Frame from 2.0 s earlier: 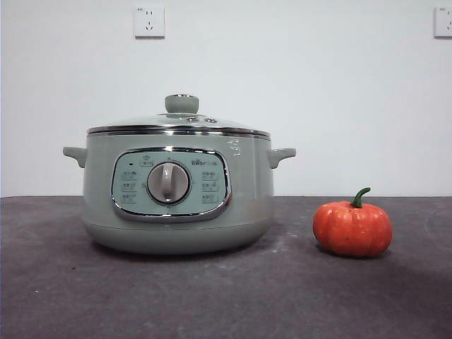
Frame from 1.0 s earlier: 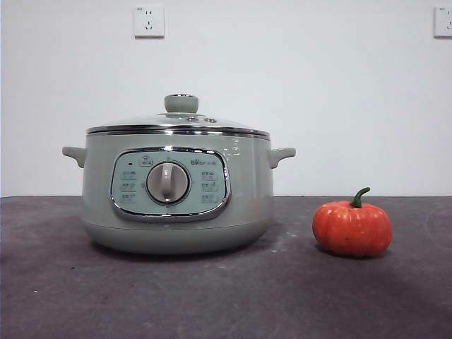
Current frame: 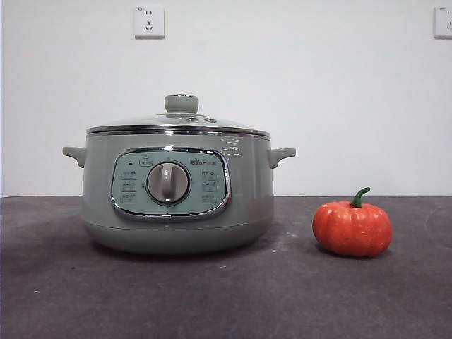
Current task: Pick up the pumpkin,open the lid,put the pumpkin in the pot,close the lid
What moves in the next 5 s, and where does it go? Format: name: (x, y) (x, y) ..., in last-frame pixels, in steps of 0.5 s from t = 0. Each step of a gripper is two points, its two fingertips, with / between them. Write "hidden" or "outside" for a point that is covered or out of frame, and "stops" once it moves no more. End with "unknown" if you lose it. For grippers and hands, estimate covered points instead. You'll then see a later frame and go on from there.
orange pumpkin: (352, 226) (352, 226) (352, 226) (352, 226) (352, 226) (351, 226) (356, 166) (376, 47) (395, 15) stops
left gripper: outside outside outside outside outside outside outside outside (154, 86)/(196, 69) (162, 105)/(199, 94) (167, 111)/(196, 106)
right gripper: outside outside (371, 60)/(432, 97) (327, 165)/(386, 175) (318, 218)/(380, 215) (319, 224)/(378, 218) (327, 160)/(384, 158) (335, 59)/(397, 65) outside outside outside

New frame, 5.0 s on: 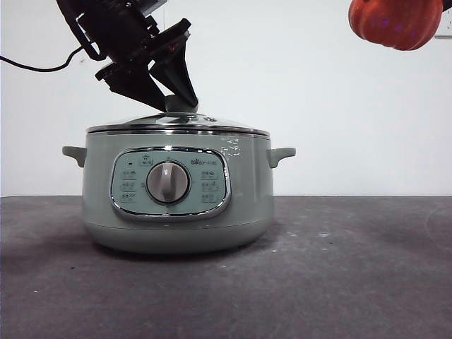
orange pumpkin: (395, 16) (397, 18) (356, 19) (216, 67) hidden hidden hidden hidden hidden hidden hidden
glass pot lid with green knob: (179, 120) (177, 117) (113, 23) hidden hidden hidden (88, 2) (142, 50) (172, 93) (177, 112) (179, 115)
left gripper: (167, 111)/(196, 106) (167, 110)/(196, 105) outside outside outside outside outside (134, 22)/(165, 20) (161, 73)/(191, 70) (167, 95)/(197, 92) (168, 102)/(198, 98)
right gripper: outside (367, 2)/(436, 16) (332, 2)/(391, 19) (191, 59)/(240, 78) (169, 174)/(214, 179) (166, 175)/(221, 181) outside outside outside outside outside

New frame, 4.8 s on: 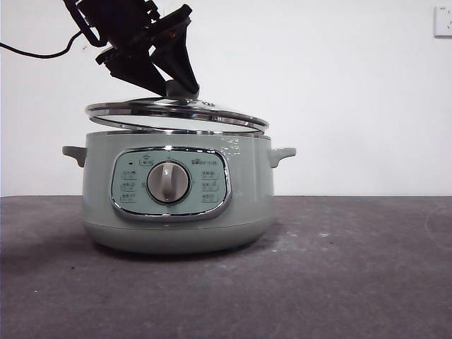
glass pot lid with green knob: (177, 112) (181, 119) stops
left gripper: (167, 96)/(197, 93) (170, 109)/(199, 104) (170, 112)/(199, 107) (164, 111)/(204, 100) outside outside outside outside outside outside outside

